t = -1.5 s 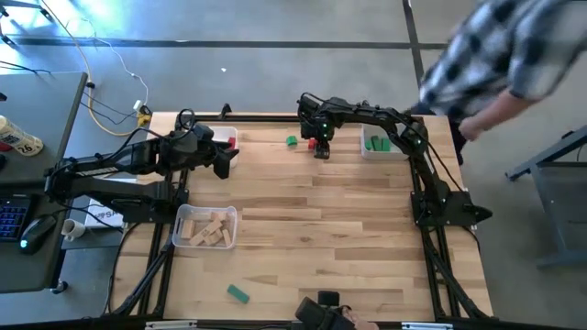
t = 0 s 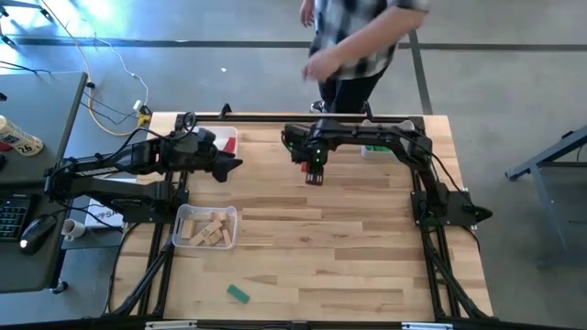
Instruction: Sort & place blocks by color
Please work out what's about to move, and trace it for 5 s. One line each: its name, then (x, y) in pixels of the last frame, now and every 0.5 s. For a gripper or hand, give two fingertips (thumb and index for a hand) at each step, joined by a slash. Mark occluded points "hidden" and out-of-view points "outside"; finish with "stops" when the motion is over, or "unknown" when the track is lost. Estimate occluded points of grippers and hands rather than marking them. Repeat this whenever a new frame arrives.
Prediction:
red block: (305, 166) (294, 173) (283, 181) (267, 178) (259, 176) (258, 171) (258, 166) (257, 162) (255, 158) (239, 142) hidden
hand on the left: (311, 22)/(305, 27) (311, 30)/(306, 35) (311, 38)/(306, 43) (341, 43)/(336, 49) (370, 35)/(365, 40) (379, 46)/(372, 51) (431, 86)/(425, 93) (477, 139)/(469, 150) (518, 202)/(507, 215) (457, 248)/(461, 261) (452, 258)/(459, 272)
hand on the right: (305, 69)/(305, 79) (352, 44)/(353, 52) (398, 20)/(401, 26) (425, 25)/(427, 30) (450, 29)/(452, 36) (450, 33)/(453, 39) outside outside outside outside outside
robot's left gripper: (236, 156)/(243, 161) (236, 157)/(243, 162) (238, 167)/(244, 171) (238, 173)/(244, 175) (252, 174)/(256, 176) (262, 174)/(267, 177) (266, 169)/(268, 170) (266, 169)/(268, 171) (256, 158)/(260, 161) (235, 142)/(240, 145) (218, 134)/(223, 135)
robot's right gripper: (313, 171)/(314, 166) (309, 185)/(309, 179) (291, 186)/(292, 181) (276, 183)/(278, 177) (269, 180)/(271, 174) (269, 179)/(271, 172) (270, 176)/(272, 169) (271, 181)/(274, 166) (273, 175)/(278, 157) (274, 168)/(280, 150) (275, 162)/(281, 145)

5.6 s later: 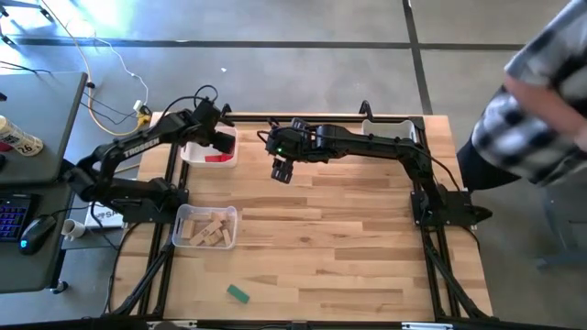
black cable tie loop: hidden hidden hidden (514, 59) (509, 61) (498, 74) hidden (435, 141) stops
hand on the left: outside (583, 101)/(578, 113) (550, 79)/(547, 89) (517, 57)/(517, 66) (510, 51)/(507, 62) (495, 68)/(489, 79) (461, 103)/(453, 112) (462, 109)/(455, 117) (451, 107)/(447, 115) (462, 93)/(457, 103) (465, 95)/(471, 103)
hand on the right: outside outside outside (520, 60)/(515, 67) (515, 63)/(510, 71) (509, 75)/(502, 84) (502, 98)/(495, 108) (499, 108)/(492, 118) (480, 94)/(474, 105) (501, 92)/(499, 100) outside
robot's left gripper: (213, 139)/(221, 141) (211, 141)/(222, 146) (218, 152)/(226, 160) (220, 172)/(224, 183) (218, 193)/(219, 206) (224, 213)/(222, 228) (233, 244)/(226, 260) (232, 268)/(223, 284) (236, 282)/(227, 297) stops

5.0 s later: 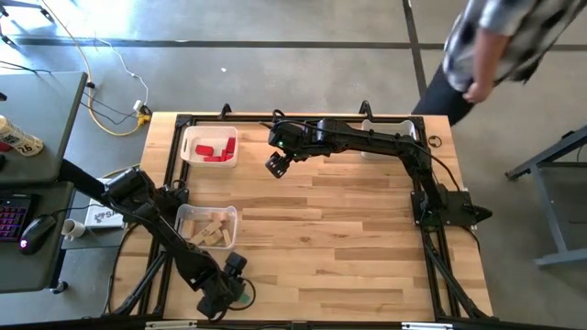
long green block: (238, 293) (239, 289) (244, 267) (251, 234) (257, 207) (258, 199) (262, 191) (272, 182) (282, 172) hidden hidden
clear bin of wooden blocks: (205, 227) (206, 224) (206, 221) (206, 218) stops
hand on the left: (465, 95)/(471, 103) (534, 97)/(541, 103) outside outside outside outside outside outside outside outside outside
robot's left gripper: (239, 284)/(231, 297) (237, 286)/(235, 291) (239, 265)/(237, 270) (241, 240)/(239, 245) (253, 201)/(253, 206) (263, 190)/(264, 195) (263, 187)/(264, 191) (265, 185)/(266, 194) (261, 178)/(263, 193) (259, 175)/(262, 189) (256, 162)/(260, 176)
robot's right gripper: (275, 159)/(287, 147) (276, 161)/(287, 149) (274, 175)/(285, 163) (272, 191)/(282, 179) (265, 201)/(274, 190) (266, 197)/(277, 187) (269, 191)/(271, 190) (272, 191)/(273, 190) (291, 187)/(292, 186) (313, 178)/(314, 177) (313, 170)/(314, 168)

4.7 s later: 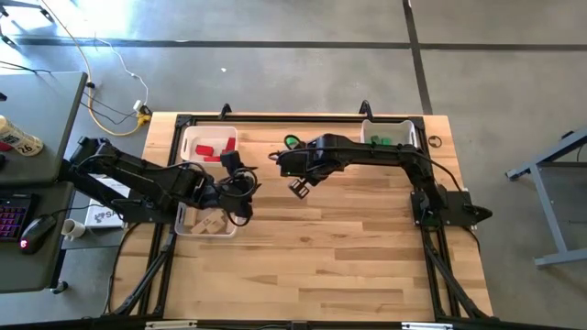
long green block: hidden hidden hidden hidden (372, 145) (379, 144) (385, 144) (391, 143) stops
robot's left gripper: (258, 169)/(261, 183) (255, 157)/(260, 170) (252, 145)/(257, 158) (248, 136)/(254, 148) (245, 130)/(252, 142) (246, 126)/(254, 138) (245, 121)/(253, 132) (244, 115)/(253, 126) (246, 116)/(256, 126) (257, 109)/(264, 120) (266, 99)/(272, 111)
robot's right gripper: (313, 174)/(314, 173) (313, 166)/(314, 165) (321, 143)/(322, 141) (338, 135)/(340, 133) (373, 135)/(375, 134) (378, 137)/(380, 137) (378, 137)/(383, 136) (370, 134)/(377, 132) (345, 128)/(352, 127) (326, 125)/(333, 123) (320, 131)/(326, 129)

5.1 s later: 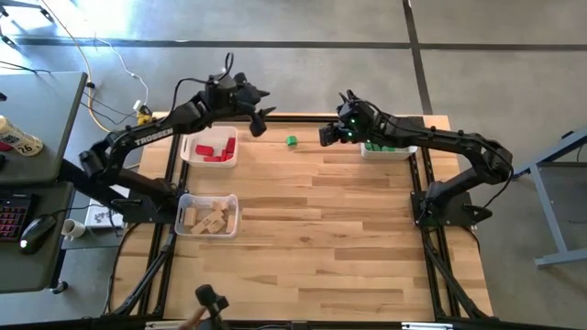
small green block: (292, 141) (292, 141) (292, 141) (292, 141) (292, 141) (292, 141) (292, 141) (294, 138) (299, 134) (308, 130) (312, 128)
robot's left gripper: (269, 96)/(275, 109) (285, 108)/(288, 120) (289, 125)/(292, 135) (290, 132)/(292, 142) (292, 134)/(293, 143) (288, 136)/(290, 144) (291, 138)/(291, 144) (290, 142)/(291, 145) (296, 133)/(297, 137) (309, 128)/(308, 133) (306, 121)/(306, 126)
robot's right gripper: (320, 131)/(326, 129) (319, 132)/(325, 131) (319, 132)/(325, 131) (319, 134)/(325, 133) (319, 137)/(326, 135) (319, 137)/(326, 135) (319, 137)/(326, 135) (318, 139)/(325, 137) (315, 141)/(321, 140) (309, 131)/(315, 132) (310, 131)/(315, 132)

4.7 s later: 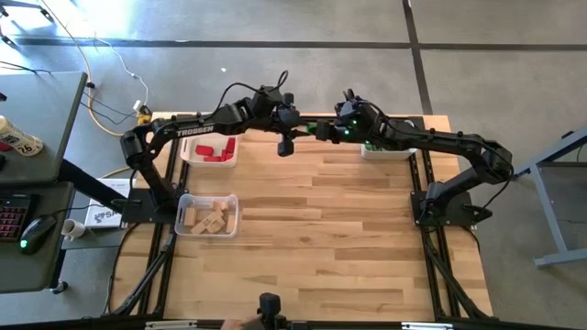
small green block: (312, 128) (312, 128) (312, 128) (313, 128) hidden hidden hidden hidden (376, 144) hidden hidden
robot's left gripper: (309, 127)/(309, 132) (304, 119)/(304, 125) (311, 127)/(311, 133) (311, 125)/(311, 133) (304, 113)/(307, 126) (295, 117)/(299, 130) (282, 114)/(287, 128) (281, 116)/(286, 129) (270, 118)/(275, 131) (256, 137)/(260, 150) (235, 154)/(237, 166)
robot's right gripper: (309, 130)/(315, 131) (311, 128)/(316, 129) (308, 127)/(313, 128) (309, 129)/(312, 129) (323, 142)/(326, 142) (351, 144)/(355, 143) (375, 135)/(379, 134) (383, 134)/(392, 131) (376, 138)/(387, 135) (353, 149)/(363, 146) (316, 157)/(325, 155)

